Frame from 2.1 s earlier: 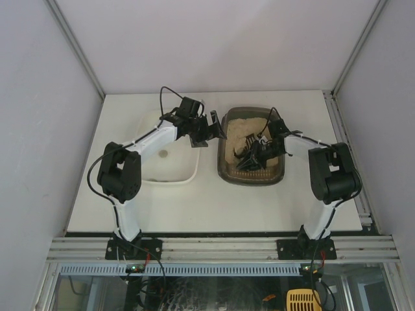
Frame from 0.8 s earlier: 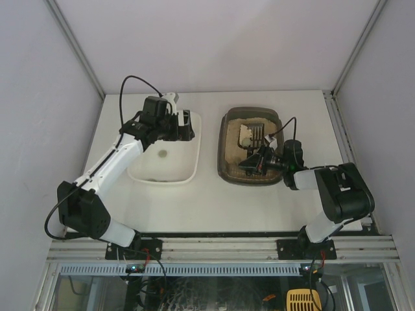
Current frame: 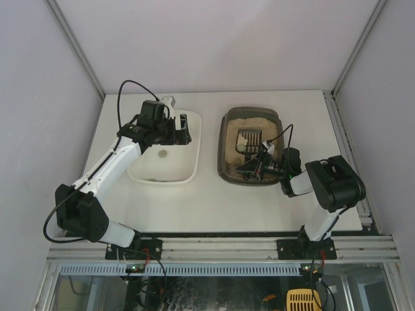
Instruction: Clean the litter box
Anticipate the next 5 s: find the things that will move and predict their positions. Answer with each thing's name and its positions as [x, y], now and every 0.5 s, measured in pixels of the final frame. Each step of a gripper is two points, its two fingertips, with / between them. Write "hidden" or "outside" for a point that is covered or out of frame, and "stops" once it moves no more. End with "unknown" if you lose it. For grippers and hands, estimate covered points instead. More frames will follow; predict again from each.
black slotted litter scoop: [248, 148] [246, 147] [249, 144] [246, 146] [247, 143] [248, 140] [249, 142] [247, 142] [242, 146] [244, 146] [223, 140]
grey-green litter clump: [241, 148] [239, 146] [241, 141] [240, 140] [240, 138] [241, 136] [244, 132] [241, 134] [233, 139] [235, 142] [216, 145]
robot's left gripper: [169, 139]/[190, 139] [169, 139]/[190, 139] [169, 139]/[190, 139] [169, 138]/[190, 138] [168, 138]/[189, 138] [168, 138]/[189, 138] [168, 138]/[189, 138] [168, 138]/[189, 138] [167, 137]/[188, 138] [167, 138]/[188, 138] [150, 135]/[170, 132]
robot's right gripper: [235, 169]/[235, 170] [235, 166]/[235, 167] [237, 162]/[237, 163] [229, 169]/[229, 170] [233, 162]/[233, 163] [237, 159]/[237, 160] [232, 167]/[232, 168] [232, 166]/[232, 167] [233, 172]/[233, 173] [235, 176]/[236, 176] [221, 173]/[222, 173]

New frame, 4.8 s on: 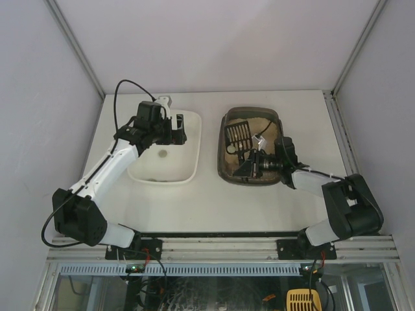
black slotted litter scoop: [239, 144] [198, 133] [169, 150] [196, 134] [228, 128] [251, 136] [259, 139] [259, 137] [261, 135] [259, 136] [257, 137]
white plastic tub: [165, 147] [165, 147] [168, 148] [171, 148] stops
grey-green litter clump: [231, 149] [192, 139] hidden hidden [152, 172] hidden hidden hidden [151, 172] hidden hidden
robot's left gripper: [163, 137]/[185, 138] [121, 136]/[140, 126] [112, 133]/[132, 123] [113, 132]/[132, 122] [155, 103]/[173, 102] [215, 105]/[230, 108] [206, 124]/[224, 122] [205, 131]/[224, 126] [212, 126]/[231, 122] [223, 104]/[239, 114] [227, 106]/[239, 119]
robot's right gripper: [231, 175]/[232, 175] [198, 164]/[200, 164] [198, 168]/[199, 167] [204, 156]/[205, 155] [228, 168]/[230, 168] [239, 161]/[241, 163] [251, 177]/[253, 178] [248, 176]/[249, 178] [256, 157]/[258, 159] [230, 159]/[231, 161] [234, 149]/[234, 151]

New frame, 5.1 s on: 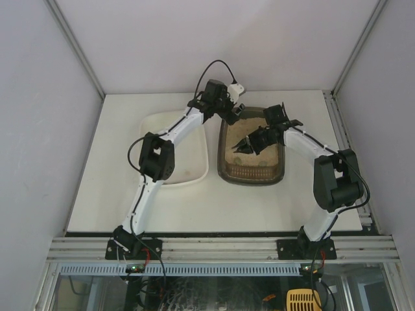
black slotted litter scoop: [257, 137] [258, 140] [259, 144] [258, 148] [256, 152] [249, 149] [242, 145] [237, 144] [233, 145] [226, 150] [226, 152]
brown litter box with sand: [251, 146] [245, 152] [243, 158] [244, 164] [246, 171] [243, 169] [239, 167] [236, 166] stops
white plastic tub: [174, 148] [172, 148] [171, 148] [171, 148] [171, 148] [169, 148] [164, 149] [159, 149] [155, 150] stops
grey-green litter clump: hidden hidden [240, 131] [238, 136] [236, 141] [231, 140] [226, 137] [224, 136] [220, 137] [213, 144] [215, 148]
robot's left gripper: [227, 106]/[240, 119] [232, 114]/[234, 115] [225, 124]/[226, 125] [217, 137]/[219, 137] [222, 123]/[240, 130] [228, 125]/[243, 130] [229, 127]/[244, 129] [227, 124]/[243, 126] [226, 124]/[241, 124] [221, 126]/[236, 123] [210, 119]/[227, 115]
robot's right gripper: [234, 149]/[235, 151] [237, 153]/[237, 155] [241, 159]/[242, 161] [245, 165]/[245, 166] [240, 168]/[241, 170] [235, 162]/[236, 164] [229, 159]/[230, 161] [226, 160]/[227, 162] [228, 167]/[229, 167] [221, 173]/[223, 174] [224, 175]/[225, 176]

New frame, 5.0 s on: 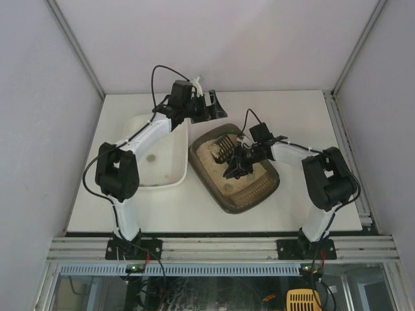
black slotted litter scoop: [226, 152] [236, 156] [245, 160] [246, 160] [243, 162] [238, 162] [239, 163] [230, 159] [229, 158] [214, 141] [169, 145]
grey-green litter clump: [215, 148] [225, 151] [235, 154] [237, 162] [234, 166] [230, 168] [231, 167] [221, 163] [219, 156] [207, 142] [163, 148]
robot's left gripper: [210, 119]/[226, 115] [194, 117]/[213, 116] [163, 117]/[187, 117] [160, 127]/[183, 128] [160, 127]/[183, 128] [160, 127]/[183, 128] [160, 131]/[181, 129] [159, 131]/[180, 129] [159, 130]/[180, 128] [137, 118]/[158, 115] [112, 126]/[134, 119]
robot's right gripper: [225, 175]/[226, 176] [236, 187]/[237, 188] [240, 191]/[241, 191] [238, 192]/[238, 192] [233, 194]/[234, 194] [233, 192]/[234, 192] [233, 190]/[233, 191] [225, 185]/[226, 186] [227, 179]/[227, 180] [215, 173]/[216, 174] [179, 173]/[180, 172]

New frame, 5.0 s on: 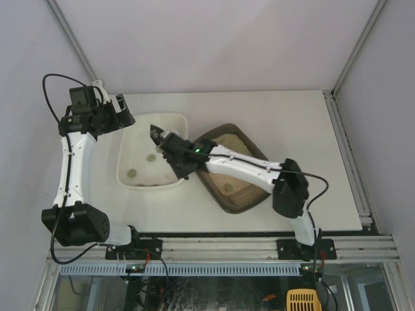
black slotted litter scoop: [165, 146] [175, 151] [215, 134] [262, 140] [276, 142] [291, 145] [298, 146] [308, 147] [328, 158] [340, 166] [341, 169]
grey-green litter clump: [160, 149] hidden [172, 165] [171, 165] [171, 165] [171, 165] [171, 165] [171, 165] hidden hidden hidden
robot's left gripper: [112, 127]/[133, 120] [108, 128]/[130, 121] [136, 127]/[157, 126] [182, 125]/[202, 135] [179, 152]/[202, 155] [199, 165]/[220, 163] [210, 149]/[227, 153] [230, 137]/[232, 156] [260, 142]/[249, 156] [262, 153]/[248, 165] [270, 142]/[259, 157]
robot's right gripper: [179, 174]/[180, 173] [194, 170]/[195, 168] [233, 160]/[235, 159] [255, 173]/[257, 173] [263, 174]/[265, 175] [272, 173]/[273, 173] [276, 175]/[278, 176] [283, 174]/[285, 174] [295, 180]/[296, 181] [306, 187]/[307, 188] [305, 189]/[306, 190]

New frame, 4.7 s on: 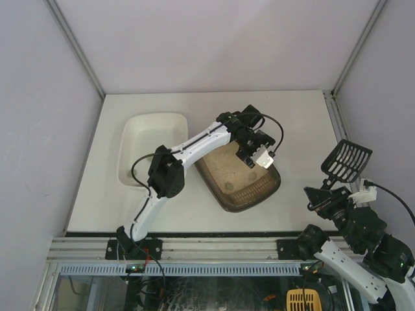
black slotted litter scoop: [342, 168] [340, 169] [339, 170] [338, 169] [336, 168] [327, 163] [293, 150] [259, 141] [245, 145] [242, 150] [240, 152]
brown litter box with sand: [235, 167] [235, 167] [236, 173] [243, 177] [249, 170] [245, 159] [241, 159] [243, 163] stops
robot's left gripper: [266, 147]/[253, 161] [265, 146]/[257, 158] [254, 148]/[253, 149] [248, 147]/[248, 148] [235, 144]/[235, 145] [215, 150]/[217, 151] [210, 164]/[212, 164] [215, 163]/[234, 158] [192, 125]/[207, 116] [192, 131]/[207, 121] [185, 129]/[199, 119]
robot's right gripper: [307, 188]/[308, 189] [306, 189]/[307, 190] [305, 189]/[306, 190] [304, 189]/[305, 190] [303, 188]/[304, 189] [294, 186]/[296, 186] [276, 175]/[278, 176] [249, 163]/[251, 164] [243, 175]/[245, 175] [243, 171]/[245, 171] [243, 178]/[245, 178]

